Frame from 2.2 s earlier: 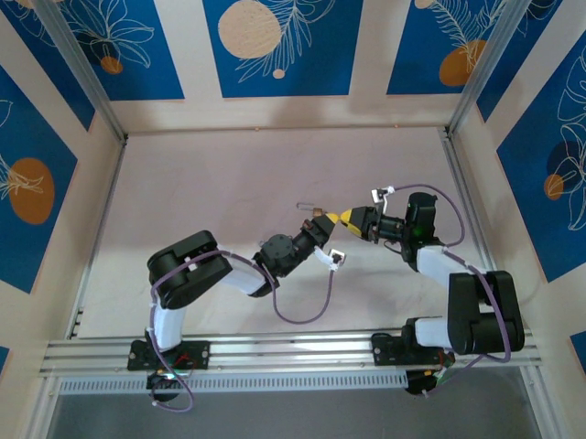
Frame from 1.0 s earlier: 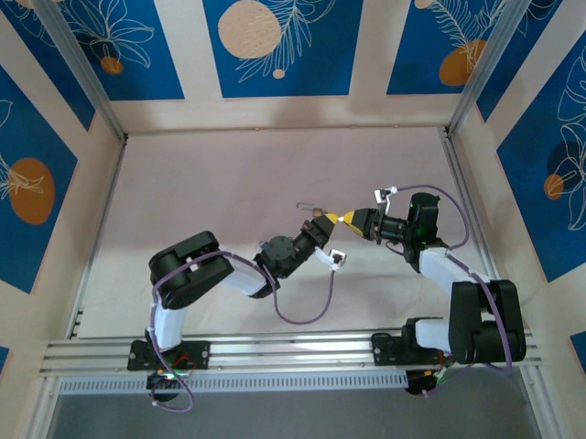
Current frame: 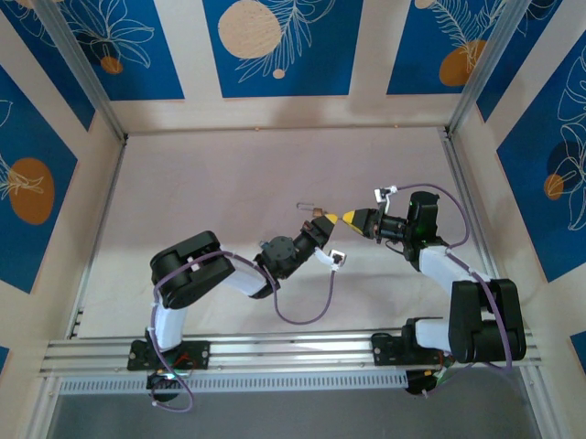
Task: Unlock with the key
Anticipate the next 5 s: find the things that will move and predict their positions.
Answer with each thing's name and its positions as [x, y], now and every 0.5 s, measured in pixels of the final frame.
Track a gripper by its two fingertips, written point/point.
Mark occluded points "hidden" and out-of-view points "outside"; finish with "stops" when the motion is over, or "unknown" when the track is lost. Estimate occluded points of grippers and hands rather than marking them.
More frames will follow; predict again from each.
small silver key: [341, 219] [339, 220] [338, 221] [338, 222] [337, 223] [337, 223] [337, 223] [335, 233] stops
robot's left gripper: [336, 218]/[336, 218] [337, 216]/[335, 221] [335, 219]/[335, 219] [335, 218]/[335, 218] [336, 220]/[336, 220] [336, 220]/[336, 220] [336, 219]/[336, 220] [334, 231]/[334, 231] stops
robot's right gripper: [344, 217]/[344, 218] [343, 218]/[343, 219] [340, 221]/[340, 221] [340, 218]/[342, 221] [340, 216]/[342, 221] [340, 218]/[341, 220] [340, 219]/[342, 223] [341, 220]/[345, 227] [336, 227]/[338, 231] stops

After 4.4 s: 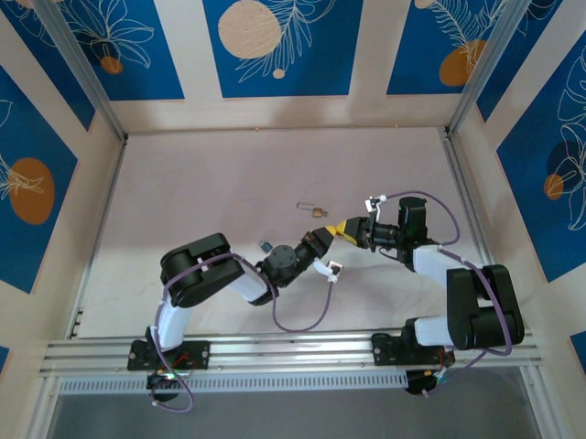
robot's left gripper: [334, 229]/[334, 229] [334, 229]/[334, 229] [334, 229]/[334, 229] [334, 228]/[333, 228] [334, 226]/[332, 229] [323, 210]/[321, 221] [273, 186]/[282, 207] [258, 234]/[264, 254] [267, 238]/[271, 259] [266, 241]/[270, 260] [260, 249]/[265, 266]

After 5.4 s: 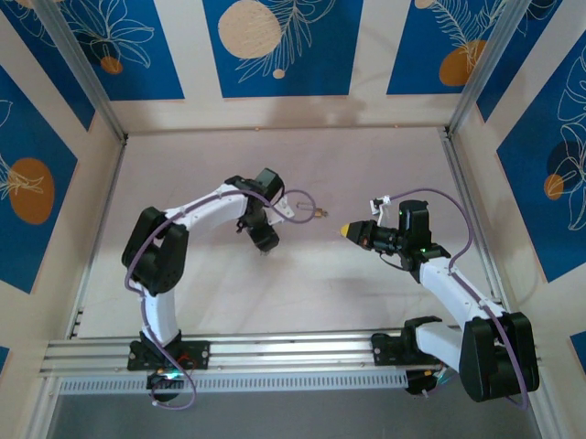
small silver key: [341, 231] [340, 230] [340, 230] [340, 230] [339, 231] [335, 235] [328, 239] [324, 240] [316, 243] hidden hidden
robot's left gripper: [260, 231]/[269, 246] [260, 239]/[274, 247] [259, 247]/[269, 253] [258, 248]/[267, 253] [259, 248]/[265, 252] [268, 247]/[274, 252] [286, 244]/[290, 251] [293, 243]/[296, 251] stops
robot's right gripper: [342, 230]/[343, 230] [343, 228]/[343, 229] [343, 228]/[344, 228] [343, 228]/[344, 228] [343, 228]/[344, 228] [340, 232]/[340, 232] [332, 238]/[332, 238] [328, 238]/[329, 238] [318, 245]/[318, 245] stops

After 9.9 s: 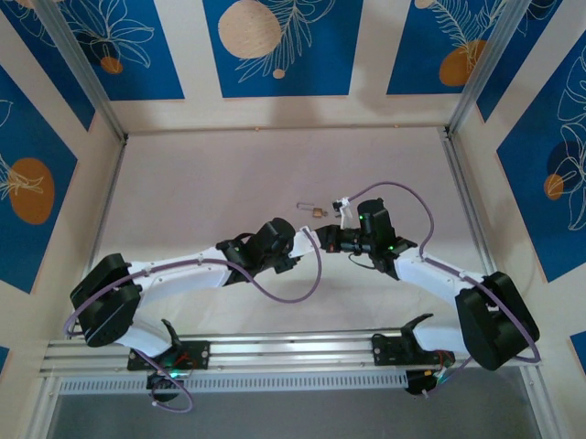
robot's left gripper: [298, 240]/[301, 246] [299, 243]/[301, 249] [301, 244]/[303, 250] [302, 244]/[304, 249] [303, 242]/[304, 247] [306, 240]/[308, 245] [310, 238]/[311, 244] stops
robot's right gripper: [309, 236]/[309, 236] [308, 240]/[309, 240] [311, 241]/[311, 241] [312, 240]/[312, 240] [313, 239]/[314, 239] [315, 238]/[317, 238] [320, 232]/[324, 233] stops

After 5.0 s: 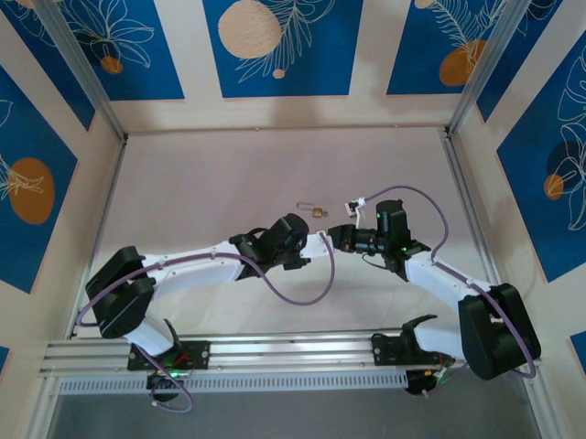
small silver key: hidden [318, 236] [318, 237] [321, 240] hidden hidden hidden [320, 249] [319, 243] stops
small blue padlock: hidden [313, 237] [312, 237] [317, 241] hidden hidden hidden [313, 250] [313, 244] stops
robot's left gripper: [311, 240]/[312, 245] [310, 235]/[311, 241] [308, 235]/[309, 239] [313, 241]/[314, 245] [315, 242]/[316, 247] [314, 250]/[315, 255] [317, 247]/[317, 252] [311, 238]/[315, 260] [291, 220]/[303, 240] [297, 224]/[307, 235] [304, 234]/[312, 242]
robot's right gripper: [321, 236]/[321, 236] [319, 234]/[319, 234] [317, 234]/[318, 234] [320, 238]/[324, 240] [324, 238]/[330, 241] [326, 239]/[331, 241] [320, 248]/[323, 249] [321, 249]/[322, 249] [321, 243]/[322, 244] [322, 241]/[323, 241] [322, 239]/[323, 239]

